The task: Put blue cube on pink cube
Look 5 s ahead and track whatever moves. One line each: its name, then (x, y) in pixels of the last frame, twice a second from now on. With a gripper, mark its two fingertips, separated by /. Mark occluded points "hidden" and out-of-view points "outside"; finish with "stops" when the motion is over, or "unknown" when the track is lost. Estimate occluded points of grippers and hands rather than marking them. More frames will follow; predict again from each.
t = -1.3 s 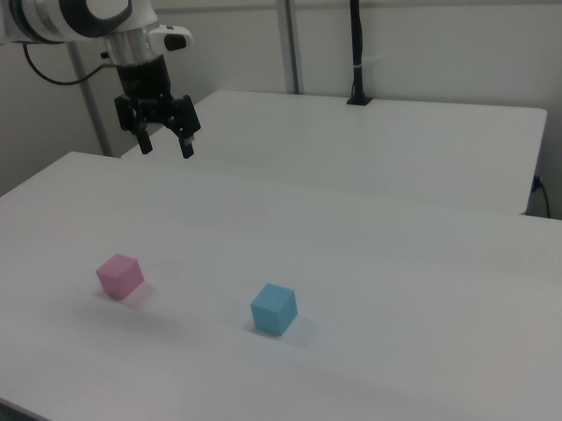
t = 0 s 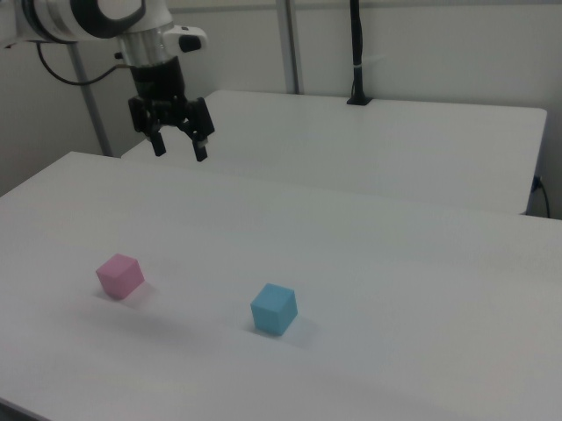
blue cube: (274, 309) (274, 309) (274, 309) (275, 309) (276, 309) (277, 310) (274, 275) (238, 222) (192, 176) (127, 168) (119, 197)
black robot gripper: (161, 153)/(202, 159) (199, 189)/(242, 196) (238, 225)/(282, 233) (252, 251)/(293, 262) (256, 274)/(292, 288) (260, 297)/(292, 314) (255, 262)/(289, 281) (220, 208)/(253, 228) (174, 162)/(207, 182) (109, 155)/(140, 174) (102, 183)/(132, 201)

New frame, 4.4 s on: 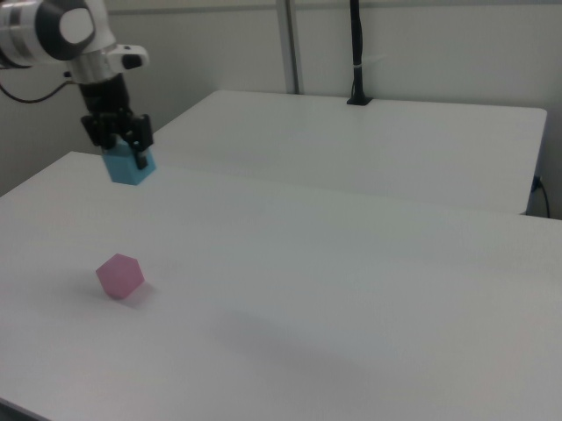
blue cube: (129, 161) (121, 190) (114, 218) (106, 247) (109, 252) stops
black robot gripper: (111, 148)/(142, 167) (104, 176)/(134, 195) (97, 205)/(126, 222) (90, 233)/(117, 250) (92, 239)/(121, 255) (94, 240)/(125, 254) (94, 218)/(124, 226) (106, 191)/(141, 195) (123, 160)/(166, 162) (145, 153)/(190, 156) (163, 153)/(207, 158)

